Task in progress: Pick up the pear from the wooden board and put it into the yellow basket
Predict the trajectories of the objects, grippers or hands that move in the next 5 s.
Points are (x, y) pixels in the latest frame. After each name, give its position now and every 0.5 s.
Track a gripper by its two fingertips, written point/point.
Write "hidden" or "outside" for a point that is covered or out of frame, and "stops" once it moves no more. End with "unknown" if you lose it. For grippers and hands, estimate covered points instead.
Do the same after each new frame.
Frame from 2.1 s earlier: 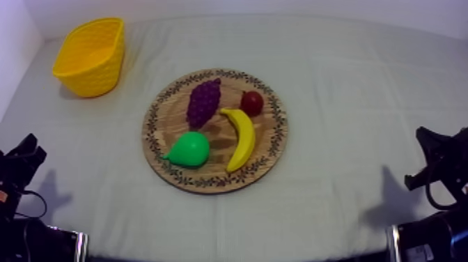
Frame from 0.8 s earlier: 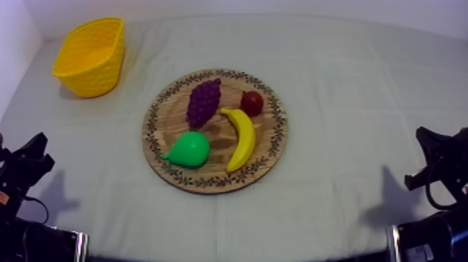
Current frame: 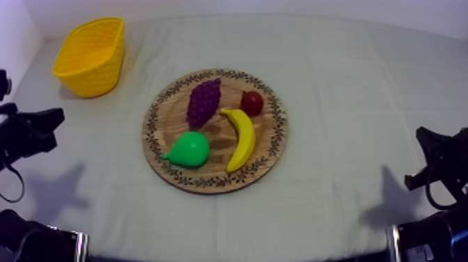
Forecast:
robot's left gripper: (64, 118)/(64, 118) (55, 76)/(55, 76) (98, 62)/(98, 62) (153, 99)/(153, 99) (168, 112)/(169, 114) (171, 104)/(179, 131) (163, 105)/(175, 158) (166, 121)/(177, 170) (176, 130)/(188, 176) (181, 136)/(194, 178) (183, 142)/(197, 182)

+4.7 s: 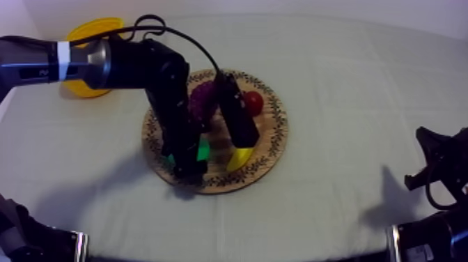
green pear: (189, 149) (189, 149) (189, 148) (189, 142) (183, 106) (174, 69) (165, 58) (156, 57) (134, 39) (106, 17) (83, 6)
robot's left gripper: (181, 139)/(194, 181) (184, 143)/(197, 180) (184, 146)/(196, 174) (181, 139)/(194, 168) (174, 106)/(190, 136) (162, 70)/(181, 100) (152, 68)/(183, 85) (145, 74)/(183, 74) (121, 51)/(155, 48) (95, 27)/(124, 22) (73, 16)/(100, 10)

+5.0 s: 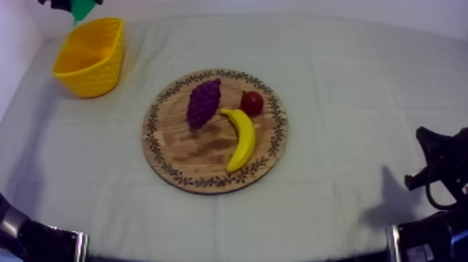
green pear: (83, 6) (74, 10) (80, 29) (85, 46) (95, 46) (101, 46) (105, 48) (107, 51) stops
robot's left gripper: (73, 16)/(100, 10) (66, 20)/(91, 14) (71, 40)/(95, 35) (79, 56)/(102, 51) (77, 56)/(107, 50) (71, 54)/(105, 48) (63, 43)/(99, 36) (45, 43)/(83, 35) (35, 49)/(73, 42) (34, 56)/(67, 50) (24, 68)/(52, 62)

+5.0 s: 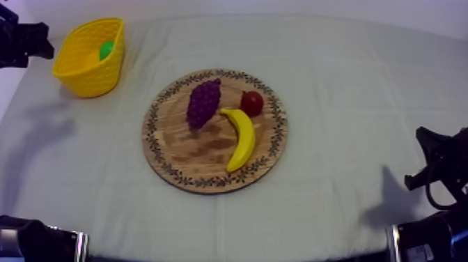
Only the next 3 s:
robot's left gripper: (24, 68)/(52, 62) (17, 82)/(40, 80) (15, 93)/(31, 93) (21, 111)/(29, 111) (37, 131)/(37, 131) (44, 144)/(44, 144) (44, 143)/(44, 143)

